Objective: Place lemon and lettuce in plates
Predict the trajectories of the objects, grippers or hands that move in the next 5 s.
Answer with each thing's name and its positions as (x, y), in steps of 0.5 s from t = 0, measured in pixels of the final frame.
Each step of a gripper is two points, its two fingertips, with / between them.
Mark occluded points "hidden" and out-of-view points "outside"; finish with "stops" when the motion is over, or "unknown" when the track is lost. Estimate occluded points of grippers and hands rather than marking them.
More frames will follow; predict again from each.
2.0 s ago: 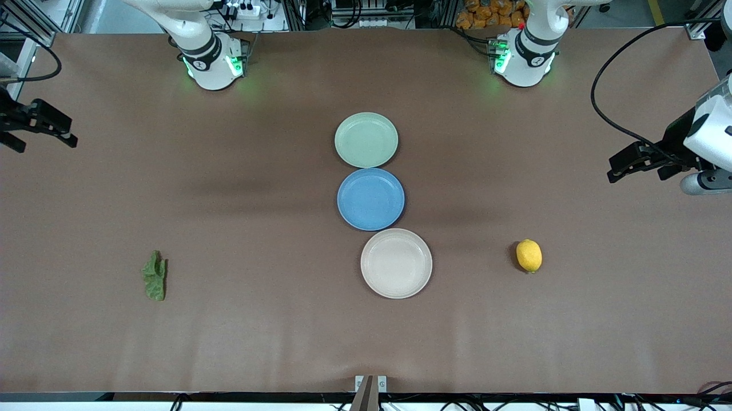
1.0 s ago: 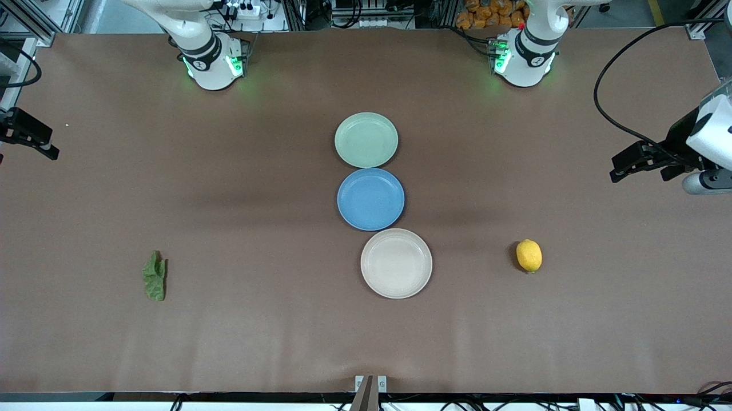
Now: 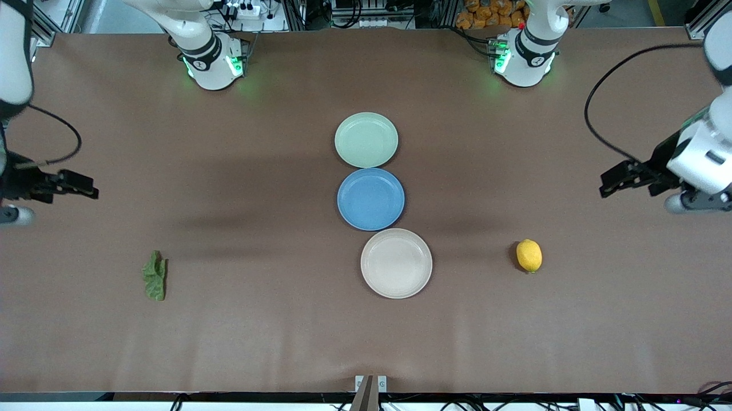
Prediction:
green lettuce leaf: (154, 276) (154, 276) (154, 276) (154, 276) (154, 276) (154, 276) (154, 276) (154, 276) (176, 259) (207, 229) (256, 201)
yellow lemon: (528, 256) (528, 256) (528, 256) (528, 256) (528, 256) (528, 256) (528, 256) (528, 256) (529, 256) (534, 256) (555, 243)
robot's left gripper: (603, 194)/(648, 192) (567, 235)/(605, 233) (545, 251)/(578, 249) (523, 253)/(555, 253) (517, 255)/(548, 255) (513, 256)/(543, 257) (509, 257)/(538, 258) (509, 258)/(537, 259) (513, 259)/(532, 260) (520, 261)/(539, 262) (541, 247)/(563, 249)
robot's right gripper: (53, 198)/(95, 194) (93, 234)/(129, 230) (103, 260)/(136, 253) (116, 278)/(148, 271) (130, 283)/(161, 275) (137, 283)/(167, 275) (147, 282)/(162, 279) (156, 279)/(157, 278) (179, 260)/(180, 259) (210, 228)/(212, 228) (262, 203)/(264, 203)

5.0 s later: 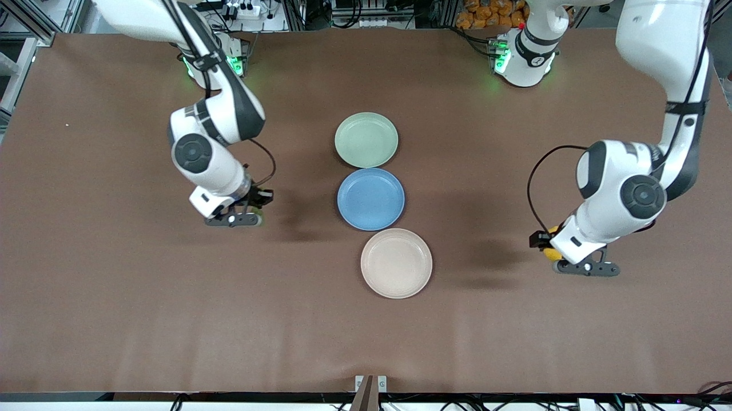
green lettuce leaf: (253, 203) (286, 184) (338, 150) (359, 140) (366, 143) (372, 146) stops
yellow lemon: (554, 244) (566, 230) (520, 223) (483, 228) (451, 240) (418, 252) (411, 258) (412, 261) stops
robot's left gripper: (539, 249)/(561, 251) (551, 237)/(574, 238) (516, 232)/(539, 236) (450, 230)/(473, 235) (423, 246)/(444, 250) (401, 256)/(421, 259) (395, 263)/(414, 264) (395, 265)/(413, 266) (393, 268)/(423, 269) (400, 262)/(431, 263) (422, 264)/(455, 263)
robot's right gripper: (259, 205)/(260, 205) (292, 188)/(293, 188) (338, 153)/(339, 154) (365, 136)/(370, 138) (365, 135)/(388, 143) (339, 164)/(366, 172) (292, 200)/(320, 207) (217, 229)/(246, 233) (175, 235)/(203, 236) (163, 220)/(194, 218) (143, 201)/(175, 200)

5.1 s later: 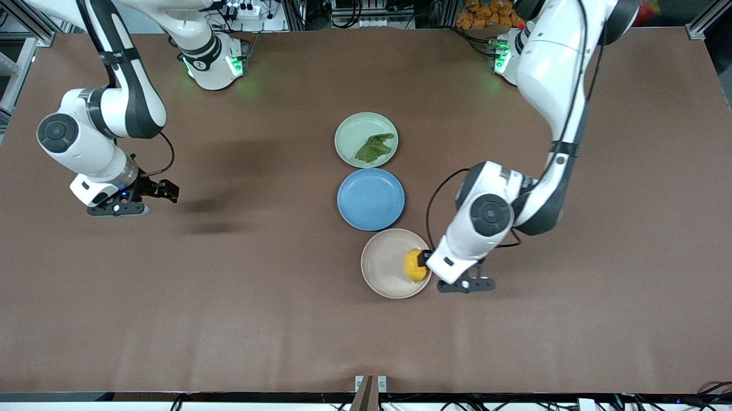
robot's left gripper: (427, 266)/(461, 265) (483, 278)/(519, 276) (527, 283)/(562, 283) (545, 282)/(580, 281) (564, 273)/(600, 271) (574, 248)/(612, 247) (589, 212)/(631, 211) (607, 180)/(653, 180) (619, 153)/(669, 153) (613, 152)/(663, 153) (613, 154)/(662, 154)
robot's right gripper: (142, 201)/(174, 200) (103, 197)/(139, 198) (82, 193)/(122, 194) (48, 172)/(94, 172) (41, 154)/(90, 153) (42, 154)/(90, 152) stops

